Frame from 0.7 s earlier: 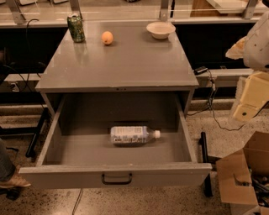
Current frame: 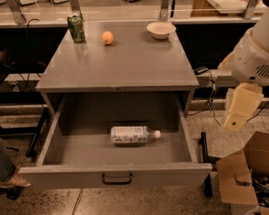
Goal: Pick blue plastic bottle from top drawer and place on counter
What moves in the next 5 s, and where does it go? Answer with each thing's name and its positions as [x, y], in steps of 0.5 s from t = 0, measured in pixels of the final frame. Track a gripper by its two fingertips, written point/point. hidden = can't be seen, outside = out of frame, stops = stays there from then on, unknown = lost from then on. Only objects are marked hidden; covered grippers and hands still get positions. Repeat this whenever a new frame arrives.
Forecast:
robot gripper with yellow fingers: [227, 131]/[219, 68] [203, 146]/[204, 87] [179, 160]/[190, 107] [171, 160]/[183, 108] [146, 157]/[162, 111] [123, 149]/[142, 107] [114, 146]/[132, 109] [113, 146]/[129, 113] [119, 148]/[133, 117] [125, 147]/[136, 124] [126, 141]/[135, 125]

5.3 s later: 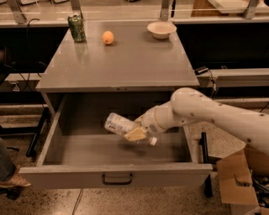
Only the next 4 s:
clear plastic bottle with white cap: [129, 130] [145, 116] [157, 108] [150, 87] [144, 66] [136, 61] [129, 62] [125, 64] [124, 64]
robot gripper with yellow fingers: [125, 137]/[134, 121] [142, 126]/[150, 107] [155, 119]/[161, 98] [148, 97]/[154, 77] [142, 75]/[147, 55] [134, 69]/[138, 51] [127, 69]/[131, 53] [123, 72]/[127, 54] [122, 76]/[126, 51]

